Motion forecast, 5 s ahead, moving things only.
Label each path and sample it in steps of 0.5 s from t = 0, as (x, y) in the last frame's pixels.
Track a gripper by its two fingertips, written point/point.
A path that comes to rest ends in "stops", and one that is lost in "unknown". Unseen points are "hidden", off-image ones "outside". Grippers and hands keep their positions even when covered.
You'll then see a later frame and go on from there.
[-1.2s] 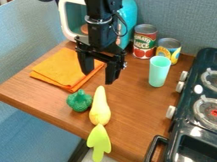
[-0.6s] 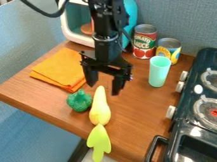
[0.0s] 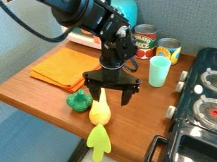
toy carrot with green leaf: (100, 119) (100, 119) (99, 119) (99, 119) (100, 119) (104, 120) (116, 114) (134, 113) (139, 116) (142, 118) (144, 117)
black robot gripper: (97, 101)/(123, 106) (97, 106)/(123, 110) (96, 108)/(121, 112) (94, 110)/(120, 114) (92, 112)/(115, 115) (93, 114)/(113, 117) (107, 108)/(127, 112) (127, 107)/(146, 112) (130, 110)/(150, 116) (133, 111)/(154, 117) (133, 100)/(157, 105)

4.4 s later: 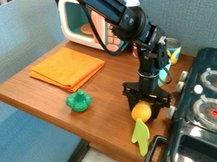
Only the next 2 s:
black robot gripper: (133, 113)/(153, 119) (133, 103)/(156, 107) (125, 93)/(149, 98) (104, 86)/(126, 93) (83, 79)/(103, 87)

